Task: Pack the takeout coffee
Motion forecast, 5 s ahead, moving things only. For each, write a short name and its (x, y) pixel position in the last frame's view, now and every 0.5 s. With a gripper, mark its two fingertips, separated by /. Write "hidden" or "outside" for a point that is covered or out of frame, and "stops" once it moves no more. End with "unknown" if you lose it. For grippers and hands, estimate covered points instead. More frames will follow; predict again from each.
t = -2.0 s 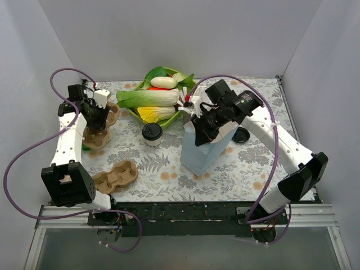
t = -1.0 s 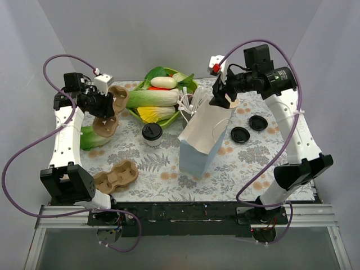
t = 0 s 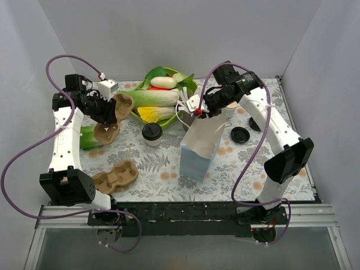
blue paper bag: (201, 148) (200, 138) (204, 136) (204, 136) (204, 137) (203, 141) (200, 143) (200, 142) (200, 141) (200, 141) (197, 147)
brown cardboard cup carrier: (114, 119) (140, 97) (173, 88) (189, 106) (196, 116) (197, 123) (196, 133) (201, 139) (200, 139) (199, 139) (197, 145)
robot's left gripper: (111, 118)/(117, 121) (136, 97)/(140, 101) (167, 88)/(169, 93) (185, 106)/(185, 113) (191, 115)/(192, 123) (192, 123)/(192, 129) (193, 131)/(193, 139) (198, 134)/(196, 142) (199, 132)/(198, 140) (197, 134)/(195, 141) (195, 137)/(193, 144)
robot's right gripper: (199, 118)/(197, 113) (208, 119)/(208, 119) (212, 124)/(212, 124) (213, 124)/(213, 124) (213, 125)/(213, 125) (215, 126)/(215, 126) (215, 125)/(215, 125) (214, 124)/(214, 124) (215, 123)/(215, 123) (215, 122)/(215, 122) (211, 125)/(211, 125)

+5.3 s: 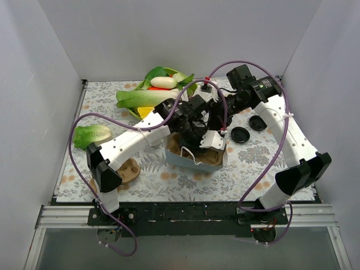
blue paper bag: (196, 152) (194, 157) (193, 158) (191, 159) (190, 159) (189, 158) (189, 156) (190, 153) (189, 148) (188, 143) (188, 143)
brown cardboard cup carrier: (195, 150) (195, 149) (193, 151) (191, 155) hidden hidden (188, 156) (188, 155) hidden hidden hidden
robot's left gripper: (195, 146)/(193, 153) (195, 142)/(193, 149) (193, 147)/(191, 154) (190, 155)/(188, 161) (188, 158)/(186, 164) (187, 161)/(186, 167) (188, 159)/(187, 170) (195, 143)/(193, 164) (207, 129)/(206, 152) (178, 65)/(189, 85) (165, 100)/(170, 111)
robot's right gripper: (206, 132)/(206, 132) (210, 122)/(213, 120) (216, 102)/(221, 97) (243, 83)/(251, 79) (241, 86)/(249, 82) (241, 89)/(248, 85) (240, 91)/(247, 87) (240, 93)/(247, 89) (239, 96)/(246, 91) (212, 121)/(214, 109) (201, 154)/(198, 140)

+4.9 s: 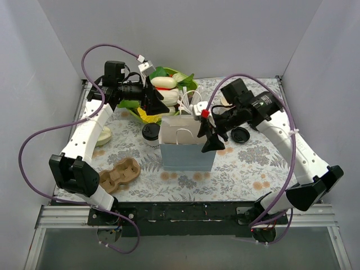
blue paper bag: (188, 143) (190, 143) (195, 133) (200, 120) (203, 126) (210, 140) (216, 152) stops
robot's left gripper: (164, 98)/(169, 109) (180, 111)/(182, 118) (190, 105)/(190, 106) (194, 96)/(194, 96) (195, 97)/(195, 98) (191, 91)/(197, 100) (159, 109)/(168, 126) (152, 121)/(161, 136) (151, 120)/(161, 134) (149, 124)/(159, 138) (150, 121)/(159, 135)
robot's right gripper: (202, 151)/(198, 136) (198, 153)/(197, 148) (206, 138)/(206, 138) (211, 132)/(211, 132) (212, 137)/(212, 137) (213, 149)/(217, 128) (215, 120)/(225, 95) (215, 116)/(226, 94) (218, 116)/(230, 96) (216, 117)/(228, 96) (215, 117)/(227, 97)

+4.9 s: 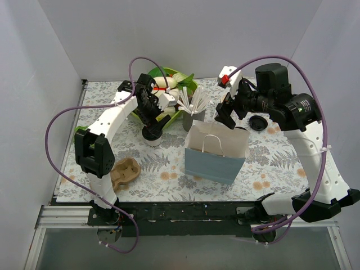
white coffee cup with black lid: (152, 135) (152, 135) (152, 135) (152, 135) (153, 135) (153, 137) (154, 138) (154, 139) (155, 135) (157, 131) (163, 121)
robot's left gripper: (149, 122)/(159, 136) (148, 124)/(158, 137) (149, 122)/(159, 136) (149, 124)/(158, 137) (149, 124)/(157, 139) (151, 126)/(158, 139) (151, 126)/(158, 139) (151, 127)/(157, 139) (150, 124)/(159, 135) (151, 120)/(160, 131) (145, 93)/(157, 108)
robot's right gripper: (215, 117)/(227, 97) (215, 117)/(226, 97) (215, 117)/(226, 97) (215, 118)/(226, 97) (214, 118)/(226, 98) (214, 118)/(225, 98) (214, 119)/(225, 98) (214, 118)/(225, 98) (233, 106)/(248, 87) (230, 135)/(237, 120) (223, 128)/(223, 128)

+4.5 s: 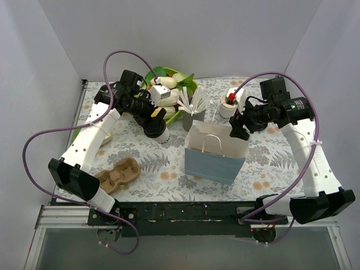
blue paper bag: (216, 152) (211, 154) (205, 156) (203, 152) (202, 146) (200, 147) (199, 151) (198, 157) stops
brown cardboard cup carrier: hidden hidden (206, 163) (205, 158) (203, 152) (202, 151) (201, 154) (200, 158) stops
white coffee cup with black lid: (157, 131) (163, 120) (169, 109) (179, 117) (191, 130) (196, 142) (195, 147) hidden hidden hidden hidden
robot's left gripper: (151, 119)/(160, 131) (145, 92)/(157, 106) (150, 88)/(161, 106) (175, 115)/(177, 135) (185, 118)/(184, 137) (192, 130)/(188, 149) (194, 138)/(186, 155) (192, 141)/(183, 157) (191, 143)/(182, 159) (191, 142)/(181, 158) (189, 140)/(179, 155)
robot's right gripper: (230, 134)/(236, 121) (222, 129)/(222, 129) (217, 138)/(217, 138) (214, 132)/(214, 132) (213, 128)/(213, 128) (211, 126)/(211, 126) (211, 129)/(211, 129) (207, 140)/(207, 140) stops

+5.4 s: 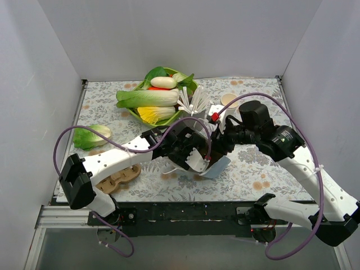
blue paper bag: (200, 158) (201, 154) (201, 154) (202, 152) (203, 151) (206, 150) (203, 153) (202, 153) (202, 153) (199, 157) (196, 158)
robot's left gripper: (192, 138)/(183, 153) (195, 134)/(187, 150) (196, 134)/(189, 151) (198, 135)/(191, 151) (199, 133)/(192, 149) (202, 133)/(193, 147) (197, 137)/(187, 150) (197, 137)/(186, 151) (196, 137)/(187, 151) (194, 138)/(185, 158) (193, 139)/(187, 161)
robot's right gripper: (207, 146)/(210, 138) (220, 135)/(231, 117) (230, 152)/(235, 147) (227, 157)/(231, 153) stops

